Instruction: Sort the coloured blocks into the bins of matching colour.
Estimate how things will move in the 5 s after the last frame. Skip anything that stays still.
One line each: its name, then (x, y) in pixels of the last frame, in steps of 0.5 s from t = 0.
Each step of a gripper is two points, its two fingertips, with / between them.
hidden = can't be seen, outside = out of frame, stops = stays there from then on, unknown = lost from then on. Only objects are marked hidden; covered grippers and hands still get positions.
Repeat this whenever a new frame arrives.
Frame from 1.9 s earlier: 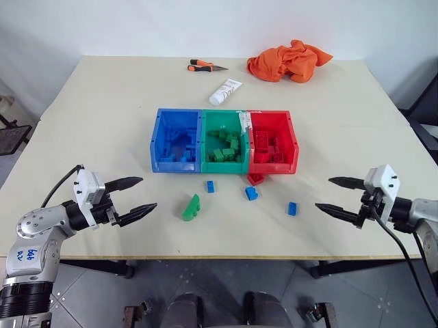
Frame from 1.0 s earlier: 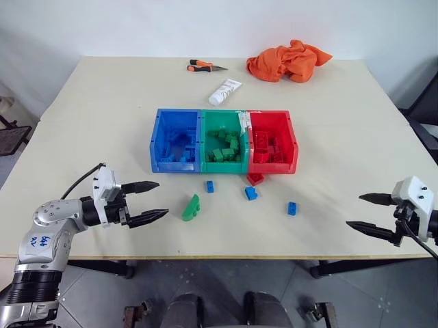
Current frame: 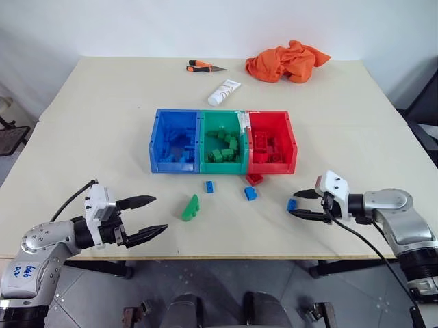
small blue block: (292, 204) (252, 175) (212, 145) (175, 130) (171, 137) (173, 137) (174, 136) (174, 136) (174, 136) (173, 136) (169, 137)
blue studded block: (250, 193) (248, 193) (246, 193) (246, 193) (246, 193) (248, 193) (250, 193) (250, 193) (252, 191) (265, 184) (211, 135)
red block: (255, 178) (252, 178) (249, 178) (250, 178) (250, 178) (252, 178) (253, 178) (252, 179) (248, 180) (244, 180) (241, 180)
left gripper: (157, 198)/(168, 225) (157, 192)/(169, 219) (158, 187)/(170, 213) (159, 180)/(172, 206) (162, 174)/(174, 200) (163, 175)/(174, 202) (164, 177)/(173, 203) (160, 180)/(171, 207) (158, 181)/(170, 208) (159, 179)/(170, 205) (163, 176)/(174, 202)
right gripper: (293, 195)/(288, 212) (253, 167)/(248, 182) (214, 139)/(207, 152) (179, 119)/(170, 135) (184, 102)/(171, 131) (253, 150)/(241, 178) (299, 188)/(287, 213) (273, 184)/(258, 204) (256, 182)/(243, 197) (268, 178)/(257, 190) (214, 128)/(203, 142)

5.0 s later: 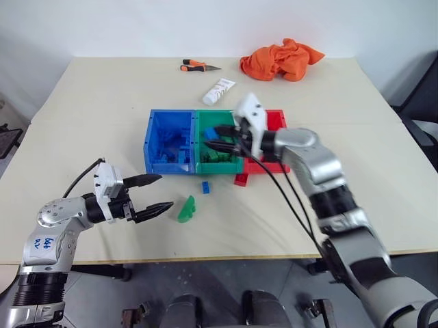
blue studded block: (211, 135) (170, 137) (169, 151) (169, 151) (172, 150) (169, 151) (168, 151) (168, 151) (168, 151) (172, 150) (173, 150)
red block: (241, 180) (240, 180) (242, 180) (242, 180) (243, 180) (241, 179) (240, 179) (261, 155) (272, 139) (275, 136) (277, 136)
right gripper: (214, 128)/(203, 142) (169, 124)/(159, 143) (198, 115)/(188, 146) (284, 176)/(274, 203) (266, 179)/(250, 198) (250, 176)/(231, 189) (246, 176)/(229, 185) (267, 152)/(249, 161) (282, 128)/(261, 142) (282, 128)/(264, 149) (275, 145)/(266, 172)

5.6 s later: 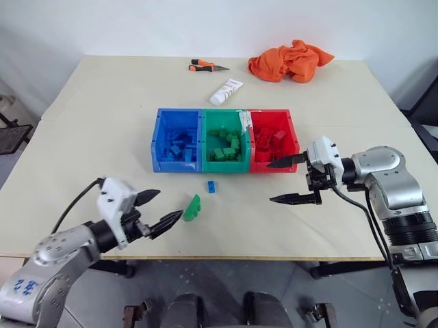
curved green block: (192, 208) (192, 208) (196, 207) (206, 185) (217, 159) (228, 143) stops
small blue block: (211, 187) (211, 187) (212, 187) (212, 186) (211, 186) (214, 186) (215, 186) (215, 186) (211, 179) (194, 151) (189, 147)
left gripper: (161, 191)/(183, 210) (182, 205)/(201, 223) (196, 204)/(205, 213) (191, 190)/(203, 203) (184, 174)/(200, 192) (172, 170)/(189, 190) (186, 172)/(203, 192) (200, 173)/(216, 193) (209, 170)/(220, 186) (194, 146)/(205, 158) (166, 154)/(181, 169)
right gripper: (266, 165)/(269, 199) (266, 168)/(268, 202) (274, 168)/(271, 202) (279, 166)/(273, 199) (283, 165)/(275, 197) (282, 164)/(274, 195) (283, 165)/(273, 196) (284, 167)/(273, 197) (284, 166)/(272, 196) (284, 160)/(272, 191) (295, 160)/(283, 189)

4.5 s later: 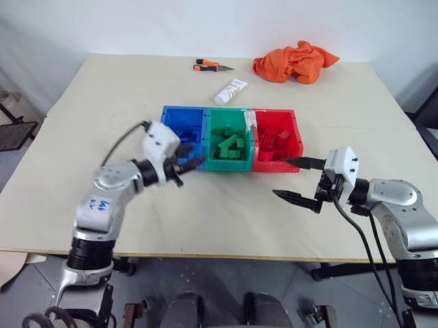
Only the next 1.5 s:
small blue block: (194, 151) (189, 147) (183, 143) (178, 140)
left gripper: (194, 146)/(205, 158) (166, 154)/(181, 169) (139, 162)/(157, 180) (120, 165)/(142, 184)
right gripper: (284, 160)/(272, 191) (295, 160)/(283, 189) (307, 160)/(294, 187) (313, 160)/(300, 185)

